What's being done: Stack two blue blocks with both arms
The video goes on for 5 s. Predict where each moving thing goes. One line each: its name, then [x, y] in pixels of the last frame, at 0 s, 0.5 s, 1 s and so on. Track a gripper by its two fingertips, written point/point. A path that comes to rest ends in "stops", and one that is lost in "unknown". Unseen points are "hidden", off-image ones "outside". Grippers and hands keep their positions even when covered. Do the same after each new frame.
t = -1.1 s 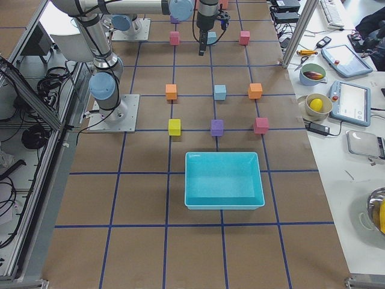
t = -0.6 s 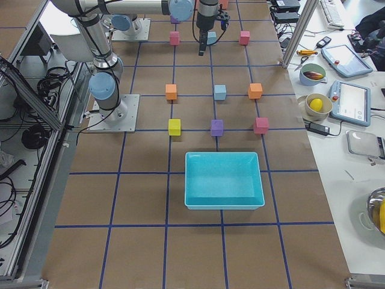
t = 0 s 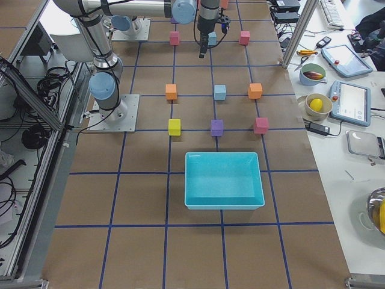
light blue block: [220, 92] [220, 92] [220, 92] [220, 92] [220, 91] [220, 90] [214, 75] [207, 66] [201, 63] stops
light blue block: [211, 38] [211, 38] [211, 38] [211, 38] [211, 38] [211, 38] [204, 26] [198, 19] [192, 18] hidden hidden
right gripper: [202, 58]/[202, 55] [210, 72]/[211, 67] [219, 85]/[219, 79] [224, 92]/[224, 86] [223, 92]/[223, 86] [223, 93]/[223, 87] [217, 78]/[217, 72] [210, 68]/[210, 63] [204, 64]/[204, 60] [207, 64]/[207, 59] [212, 64]/[212, 59]
left gripper: outside outside outside [214, 35]/[214, 31] [213, 37]/[213, 33] [213, 40]/[213, 35] [207, 27]/[207, 23] [201, 21]/[201, 16] [195, 19]/[195, 15] [195, 22]/[195, 17] [197, 24]/[197, 20]

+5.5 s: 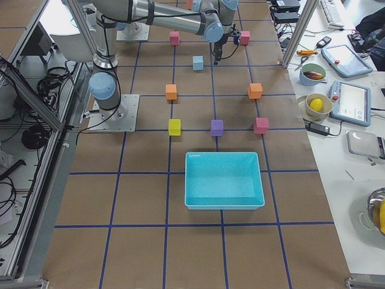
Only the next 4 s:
right gripper: [216, 64]/[216, 59] [212, 64]/[212, 58] [208, 63]/[209, 57] [207, 60]/[207, 55] [206, 56]/[206, 52] stops
left gripper: [198, 27]/[198, 23] [198, 40]/[198, 35] [199, 53]/[199, 48] [199, 58]/[199, 52] [200, 60]/[199, 53] [200, 61]/[199, 53] outside outside outside

